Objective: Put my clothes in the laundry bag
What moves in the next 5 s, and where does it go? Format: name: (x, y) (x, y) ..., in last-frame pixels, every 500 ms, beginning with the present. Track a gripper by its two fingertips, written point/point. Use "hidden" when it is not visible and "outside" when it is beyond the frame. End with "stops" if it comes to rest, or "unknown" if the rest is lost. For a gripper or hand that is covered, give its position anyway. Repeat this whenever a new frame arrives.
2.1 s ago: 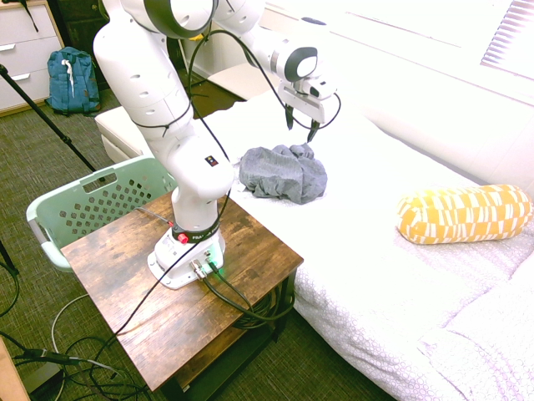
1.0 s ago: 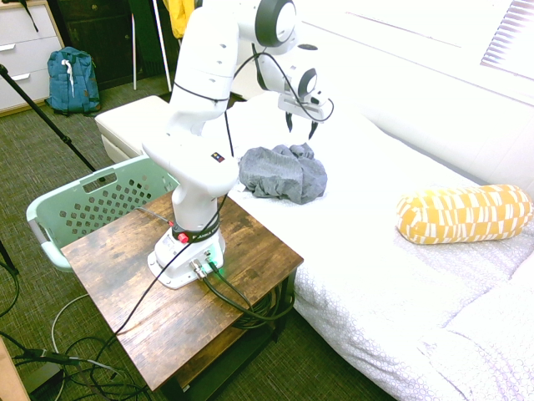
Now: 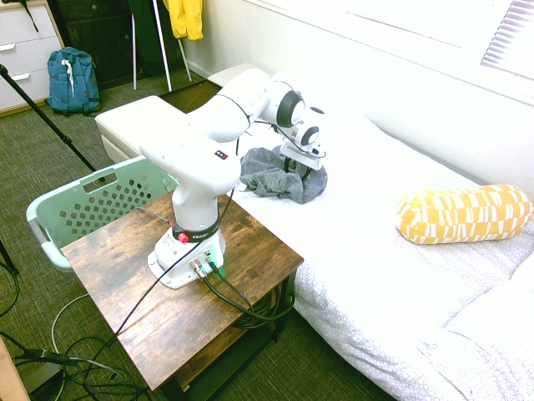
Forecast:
grey shirt: (283, 174) (284, 174) (285, 173) (284, 171) (283, 169) (282, 163) (279, 150) (254, 142) (187, 165) (152, 179) (170, 205)
robot gripper: (286, 173)/(303, 180) (289, 173)/(304, 179) (293, 171)/(305, 175) (294, 162)/(303, 165) (295, 152)/(302, 154) (288, 133)/(295, 134) (269, 105)/(275, 106) (225, 101)/(233, 102) (153, 132)/(160, 130) (120, 142)/(129, 140) (117, 143)/(127, 141)

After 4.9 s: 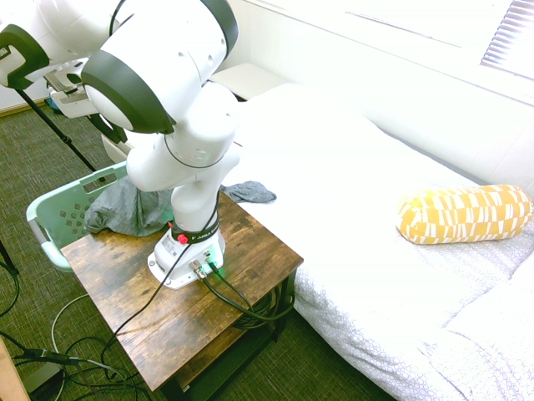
grey shirt: (152, 206) (215, 200) stops
robot gripper: (117, 143)/(126, 141) (116, 142)/(131, 139) (112, 125)/(131, 123) (129, 118)/(151, 118) (197, 126)/(216, 130) (215, 144)/(232, 151) (226, 164)/(240, 172) (237, 177)/(250, 185) (247, 183)/(261, 190) (248, 186)/(262, 194) (242, 184)/(253, 190)

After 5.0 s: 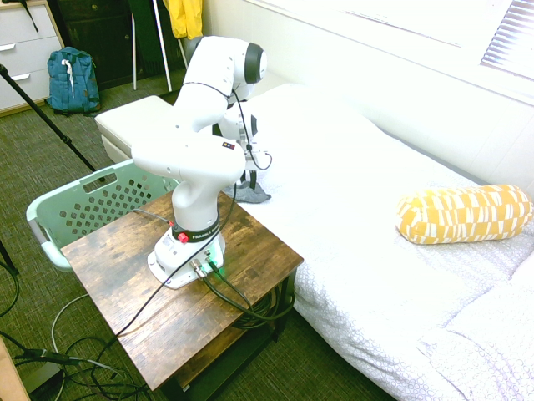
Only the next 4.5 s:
grey shirt: (215, 200) (215, 199) (209, 193) (190, 199) (174, 204) (169, 206) hidden hidden hidden hidden
robot gripper: (242, 184)/(253, 190) (242, 180)/(248, 185) (225, 163)/(231, 167) (193, 167)/(199, 171) (167, 173)/(173, 176) (158, 176)/(167, 181) (158, 170)/(175, 176) (180, 147)/(198, 151) (219, 138)/(237, 143) (271, 148)/(288, 158)

